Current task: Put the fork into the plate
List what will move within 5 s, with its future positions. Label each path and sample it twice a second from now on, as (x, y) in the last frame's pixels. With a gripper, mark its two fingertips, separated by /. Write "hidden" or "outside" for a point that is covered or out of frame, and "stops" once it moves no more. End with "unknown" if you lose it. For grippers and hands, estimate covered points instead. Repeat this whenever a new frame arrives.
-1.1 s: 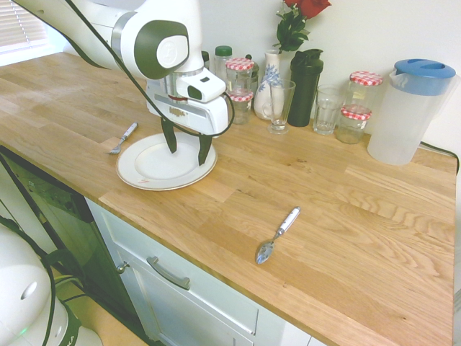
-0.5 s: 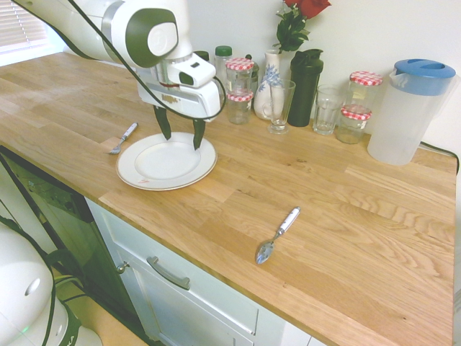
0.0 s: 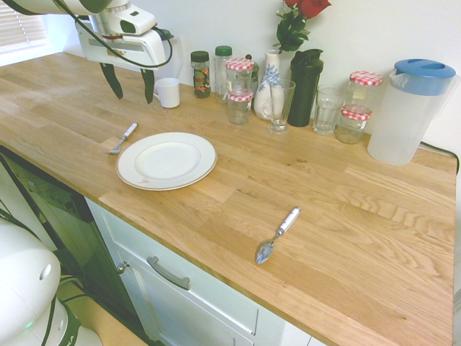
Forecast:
white-handled fork: (125, 138) (125, 138) (125, 138) (125, 138) (125, 138) (125, 138) (126, 138) (126, 135) (129, 127) (137, 125) (149, 136)
gripper: (149, 100)/(122, 95) (137, 109)/(112, 105) (137, 119)/(112, 115) (139, 126)/(115, 122) (140, 134)/(118, 130) (136, 134)/(122, 132) (133, 133)/(130, 133) (133, 132)/(132, 132) (133, 115)/(133, 115) (142, 108)/(142, 108) (160, 122)/(160, 122)

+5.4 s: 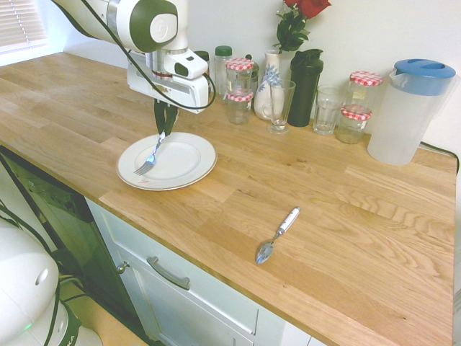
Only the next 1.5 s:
white-handled fork: (158, 145) (161, 148) (163, 152) (166, 155)
gripper: (167, 133)/(166, 133) (170, 143)/(169, 143) (174, 149)/(174, 149) (175, 149)/(174, 149)

